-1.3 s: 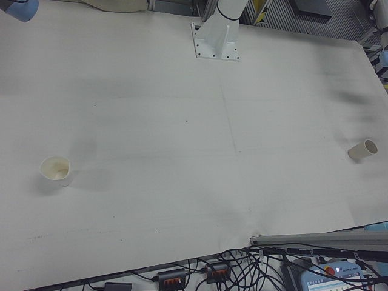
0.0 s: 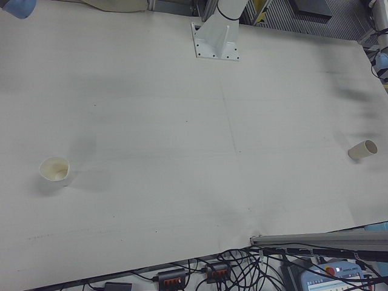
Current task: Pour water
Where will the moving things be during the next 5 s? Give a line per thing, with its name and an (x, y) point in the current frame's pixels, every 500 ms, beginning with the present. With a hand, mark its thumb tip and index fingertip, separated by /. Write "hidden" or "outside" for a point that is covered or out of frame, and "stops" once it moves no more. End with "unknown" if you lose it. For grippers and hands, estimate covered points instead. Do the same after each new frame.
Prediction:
left robot hand: outside outside outside (37, 105)/(6, 146) (41, 105)/(10, 147) (44, 106)/(13, 148) (47, 106)/(15, 149) (47, 106)/(15, 150) (46, 105)/(13, 149) (45, 103)/(10, 149) outside
right robot hand: outside outside outside (371, 128)/(387, 162) (367, 131)/(386, 164) (362, 135)/(385, 167) (358, 138)/(381, 167) (355, 139)/(367, 160) (355, 141)/(362, 156) (358, 142)/(366, 156) (362, 141)/(370, 156)

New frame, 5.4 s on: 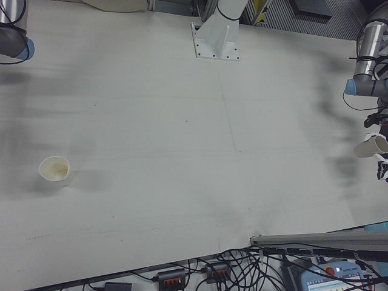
white paper cup: (56, 171) (56, 171) (57, 170) (58, 168) (59, 166) (63, 153) (70, 125) (77, 97) (113, 86) (175, 90) (230, 94)
beige paper cup: (371, 147) (373, 146) (375, 145) (375, 145) (375, 144) (368, 143) (353, 143) (338, 142) hidden hidden hidden
left robot hand: outside outside (44, 143)/(16, 186) (54, 145)/(35, 182) (63, 147)/(54, 178) (72, 138)/(68, 166) (80, 113)/(76, 142) (87, 88)/(83, 118) (121, 75)/(122, 108) (177, 75)/(189, 112) (228, 75)/(249, 116)
right robot hand: (365, 139)/(374, 155) (368, 138)/(377, 154) (370, 137)/(380, 154) (370, 137)/(380, 153) (371, 136)/(380, 152) (364, 135)/(372, 151) (348, 134)/(356, 151) (331, 134)/(339, 150) (302, 129)/(309, 146) (263, 122)/(267, 139) (230, 115)/(232, 132)

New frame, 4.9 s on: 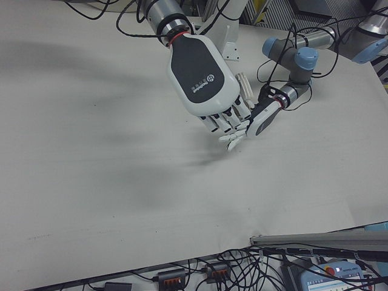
white paper cup: (229, 93) (234, 98) (218, 88) (156, 46) hidden hidden hidden hidden hidden hidden hidden
beige paper cup: hidden hidden (271, 123) (307, 134) (331, 137) (349, 136) (367, 134) (371, 137) (369, 140) (366, 144) (349, 146)
left robot hand: (227, 74)/(249, 116) (233, 81)/(251, 118) (218, 72)/(232, 109) (154, 29)/(165, 73) outside outside outside outside outside outside outside
right robot hand: (228, 115)/(230, 132) (243, 111)/(243, 129) (265, 112)/(265, 131) (300, 124)/(304, 141) (324, 128)/(332, 144) (342, 127)/(351, 142) (361, 126)/(371, 141) (363, 129)/(374, 143) (360, 134)/(370, 146) (355, 138)/(366, 150) (341, 139)/(350, 151)

